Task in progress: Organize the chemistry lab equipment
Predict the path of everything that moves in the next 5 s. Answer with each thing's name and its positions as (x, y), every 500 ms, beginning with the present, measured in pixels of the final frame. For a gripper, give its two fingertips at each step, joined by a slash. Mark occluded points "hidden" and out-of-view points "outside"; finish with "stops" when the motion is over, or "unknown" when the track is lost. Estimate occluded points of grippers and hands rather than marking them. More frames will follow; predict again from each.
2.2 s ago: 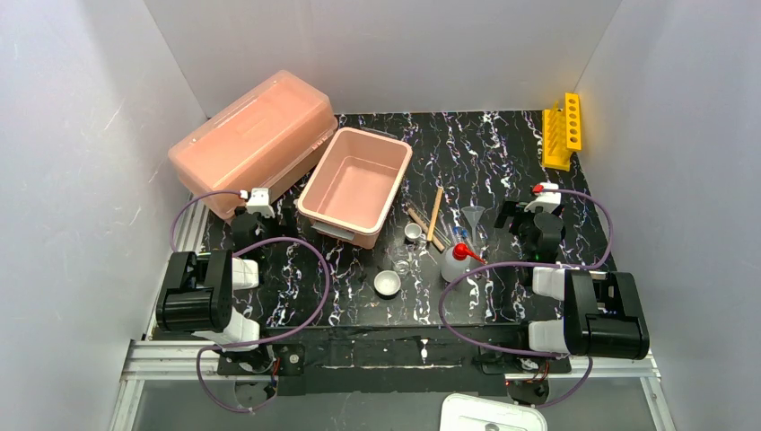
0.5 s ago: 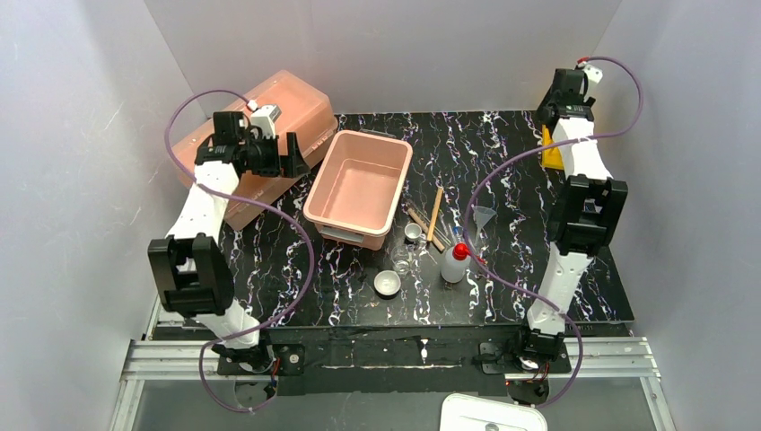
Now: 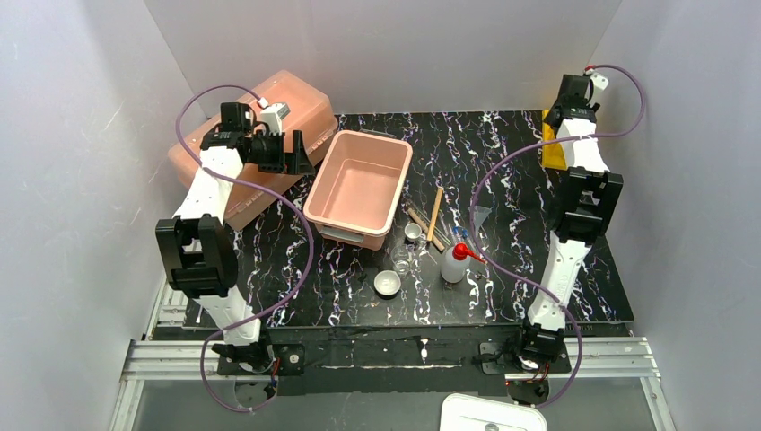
robot's right gripper: (559, 119)/(575, 128) (570, 119)/(585, 131) (565, 133)/(576, 143) (568, 127)/(579, 137) (565, 130)/(575, 140) (568, 136)/(576, 144) (564, 143)/(581, 158) (564, 145)/(579, 162) (573, 145)/(579, 153) (570, 155)/(572, 158) (563, 134)/(576, 147)

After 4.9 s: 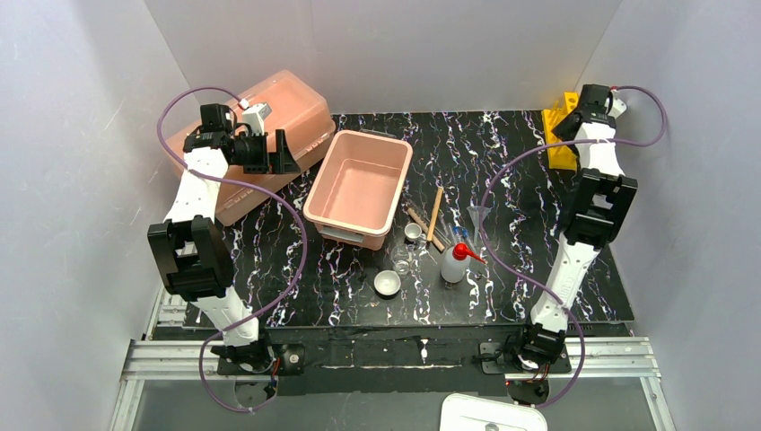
yellow test tube rack: (564, 131) (564, 130) (559, 131) (553, 132) (549, 132) (549, 131) (549, 131) (549, 131) (548, 133) (508, 162) (512, 177)
robot's right gripper: (563, 135)/(577, 149) (564, 132)/(573, 141) (562, 135)/(569, 142) (544, 135)/(550, 139) (530, 130)/(537, 136) (511, 126)/(523, 134) (546, 116)/(563, 129) (544, 126)/(560, 138) (545, 129)/(555, 137) (512, 163)/(524, 169) (514, 184)/(532, 189)

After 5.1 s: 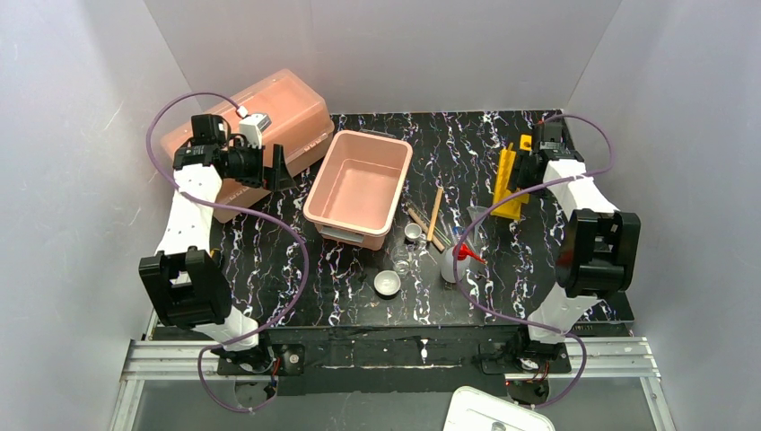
yellow test tube rack: (514, 179) (514, 179) (514, 180) (499, 181) stops
robot's left gripper: (270, 176)/(295, 184) (268, 179)/(294, 187) (266, 176)/(292, 184) (263, 177)/(289, 186) (264, 178)/(291, 186) (265, 179)/(291, 187) (265, 180)/(291, 188) (265, 182)/(291, 189) (255, 163)/(283, 171) stops
robot's right gripper: (514, 189)/(536, 194) (518, 144)/(549, 150) (507, 146)/(535, 157) (475, 149)/(501, 156) (483, 148)/(514, 151) (464, 175)/(489, 175) (477, 181)/(499, 181) (475, 182)/(508, 180) (416, 177)/(436, 174) (407, 207)/(422, 204) (414, 207)/(428, 204)

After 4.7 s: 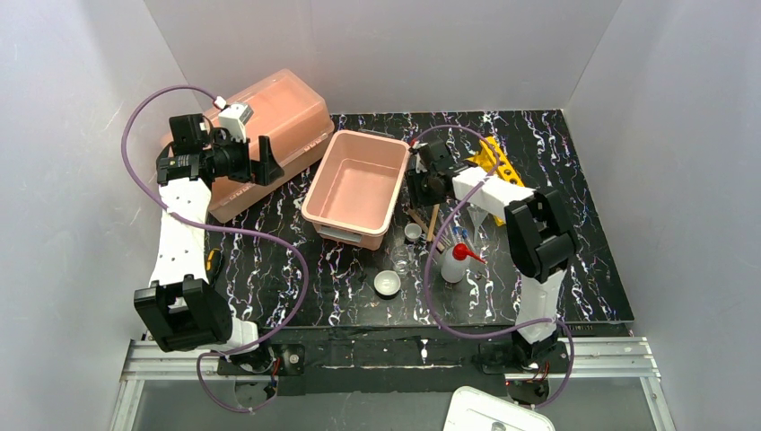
clear glass test tube: (429, 224) (429, 224) (429, 224) (428, 225) (428, 225) (428, 224) (428, 224) (428, 218) (423, 200) (407, 173) (401, 164)
wooden test tube clamp: (435, 214) (434, 217) (433, 218) (433, 219) (434, 219) (435, 219) (436, 219) (442, 218) (448, 220) stops
robot's left gripper: (255, 163)/(284, 172) (256, 165)/(284, 173) (256, 165)/(284, 174) (256, 165)/(284, 173) (257, 165)/(284, 173) (259, 164)/(286, 173) (259, 165)/(286, 174) (263, 168)/(289, 176) (307, 152)/(330, 160) (356, 168)/(369, 186) (390, 181)/(400, 208)
robot's right gripper: (411, 206)/(426, 203) (415, 208)/(428, 206) (414, 207)/(424, 204) (408, 204)/(429, 202) (419, 211)/(430, 210) (414, 206)/(431, 205) (417, 202)/(427, 201) (421, 199)/(427, 199) (421, 170)/(427, 171) (399, 143)/(404, 142) (395, 143)/(401, 140)

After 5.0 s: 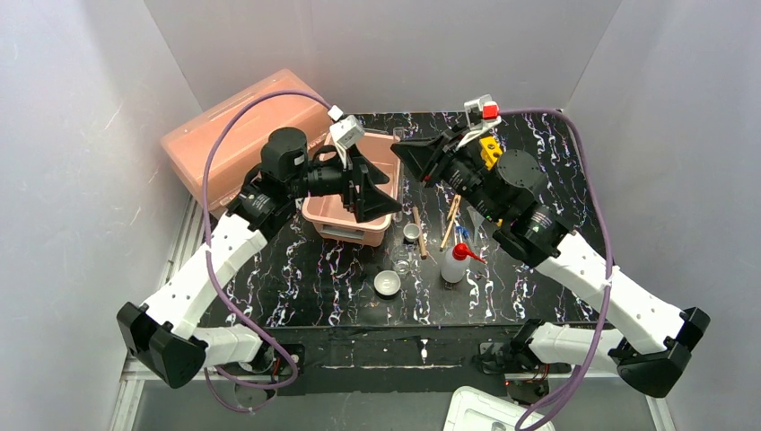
clear glass test tube: (401, 163) (401, 162) (397, 155) (398, 155) (398, 156) (400, 156) (441, 154) (495, 141) (518, 128) (513, 134) (510, 141)
robot's left gripper: (390, 180)/(401, 207) (406, 177)/(409, 183) (405, 174)/(407, 178) (405, 177)/(406, 181) (405, 178)/(406, 182) (404, 180)/(406, 188) (369, 154)/(385, 179) (325, 162)/(347, 186) (311, 169)/(335, 193) stops
robot's right gripper: (395, 143)/(400, 140) (397, 141)/(403, 138) (389, 153)/(413, 142) (396, 158)/(409, 149) (387, 162)/(397, 154) (384, 155)/(389, 152) (432, 143)/(440, 141) (503, 137)/(511, 138) (518, 120)/(526, 122) (514, 123)/(523, 124) (513, 127)/(521, 129)

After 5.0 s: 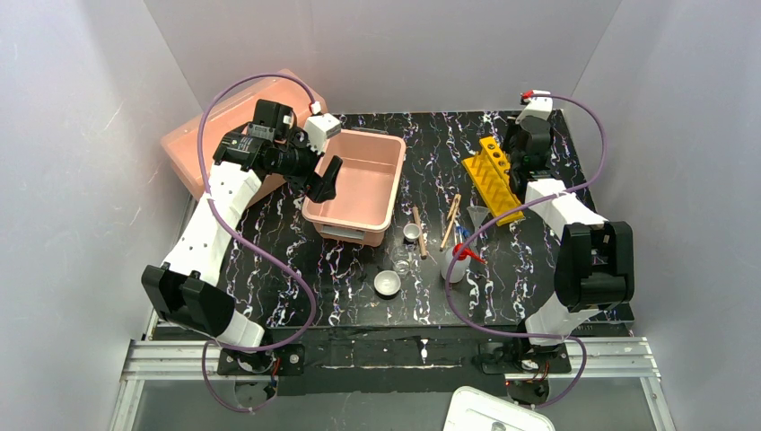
clear glass test tube: (510, 141) (508, 151) (507, 158) stops
wash bottle with red cap: (455, 263) (455, 263) (455, 263) (455, 263) (455, 263) (455, 263) (455, 263) (452, 257) (466, 232) (490, 249) (491, 250)
clear plastic funnel: (478, 218) (478, 218) (478, 218) (478, 218) (478, 218) (478, 218) (478, 218) (477, 217) (464, 187) (446, 176) (453, 173)
robot's right gripper: (513, 127)/(521, 129) (510, 138)/(518, 140) (506, 149)/(514, 150) (496, 153)/(515, 156) (500, 150)/(523, 155) (450, 224)/(477, 220) (450, 256)/(473, 251) (460, 254)/(468, 252) (458, 219)/(463, 217) (458, 232)/(489, 232) (485, 243)/(521, 252)

